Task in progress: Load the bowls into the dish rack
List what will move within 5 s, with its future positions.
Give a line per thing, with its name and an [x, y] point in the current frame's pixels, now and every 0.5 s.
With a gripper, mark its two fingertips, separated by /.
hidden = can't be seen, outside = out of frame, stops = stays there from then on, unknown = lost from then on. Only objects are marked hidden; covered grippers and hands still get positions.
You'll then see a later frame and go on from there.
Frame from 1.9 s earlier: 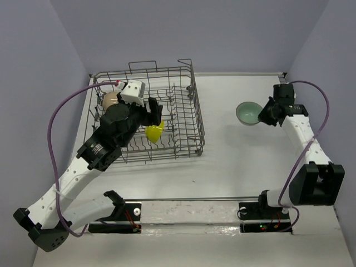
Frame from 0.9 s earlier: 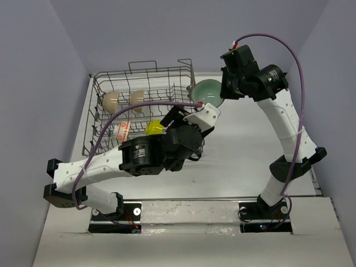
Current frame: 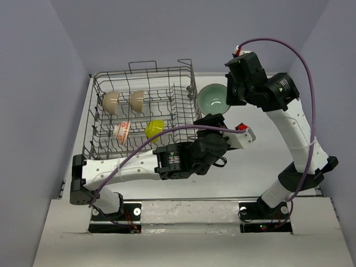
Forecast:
pale green bowl: [214, 100] [217, 96] [218, 91] [219, 90] [220, 90] [220, 95] [219, 95] [216, 95] [211, 93] [189, 83] [185, 84]
robot's left gripper: [211, 114]/[221, 131] [216, 110]/[227, 129] [215, 106]/[225, 124] [216, 98]/[225, 115] [218, 99]/[224, 110] [226, 109]/[226, 109] [226, 108]/[226, 109] [223, 108]/[223, 109] [219, 106]/[220, 107] [204, 98]/[204, 99] [174, 85]/[175, 86]
robot's right gripper: [229, 98]/[229, 98] [233, 94]/[233, 94] [234, 87]/[234, 87] [235, 86]/[235, 86] [236, 85]/[236, 85] [235, 87]/[236, 87] [235, 87]/[235, 87] [230, 84]/[242, 83] [234, 79]/[249, 78] [255, 78]/[271, 80] [239, 102]/[254, 103]

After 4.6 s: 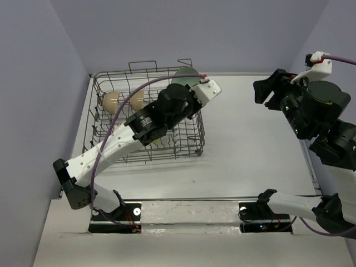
pale green bowl: [186, 82] [185, 84] [184, 86] [184, 90] [184, 94] [183, 94] [182, 95] [182, 97] [181, 98] [177, 99] [173, 99]
grey wire dish rack: [146, 114] [146, 114] [146, 114] [146, 114] [146, 114] [146, 114] [146, 114] [145, 114] [145, 116] [143, 120] [142, 122]
yellow bowl: [155, 131] [155, 131] [155, 131] [155, 131] [155, 131] [155, 131] [155, 131] [155, 131] [154, 132] [154, 136] [154, 138]
white bowl with orange pattern: [122, 132] [122, 132] [122, 132] [122, 132] hidden hidden hidden hidden hidden [121, 143] [121, 147]
beige bowl: [111, 103] [111, 103] [111, 103] [111, 103] [111, 103] [111, 103] [111, 103] [110, 103] [108, 106] [103, 113] [101, 117]
beige bowl: [137, 101] hidden hidden [137, 101] [137, 101] [137, 101] [137, 101] [136, 102] [135, 103] [131, 108] [128, 111]
robot's left gripper: [199, 96]/[199, 97] [175, 86]/[175, 86] [186, 85]/[186, 85] [187, 89]/[188, 89] [187, 91]/[187, 91] [186, 91]/[186, 91] [186, 93]/[186, 93] [186, 94]/[186, 94] [185, 96]/[185, 96] [180, 96]/[180, 96] [176, 96]/[177, 95]
robot's right gripper: [255, 81]/[271, 83] [238, 104]/[252, 105] [241, 112]/[254, 113] [240, 117]/[254, 118] [238, 121]/[251, 121] [219, 123]/[231, 122] [200, 117]/[211, 116] [197, 119]/[206, 118] [198, 118]/[200, 117] stops

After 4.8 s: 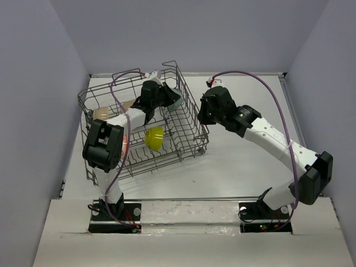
robot's left gripper: [178, 96]/[178, 96] [172, 96]/[175, 95] [166, 95]/[170, 93] [166, 93]/[171, 92] [165, 93]/[170, 91] [164, 96]/[171, 93] [158, 105]/[165, 102] [155, 107]/[163, 105] [152, 77]/[165, 75] [120, 89]/[141, 88] [116, 98]/[137, 97]
robot's right gripper: [199, 117]/[199, 117] [199, 117]/[199, 117] [199, 117]/[199, 117] [199, 116]/[199, 116] [199, 116]/[199, 116] [198, 116]/[198, 116] [198, 116]/[198, 116] [198, 116]/[198, 116] [198, 114]/[200, 114] [198, 102]/[218, 103] [213, 103]/[234, 104]

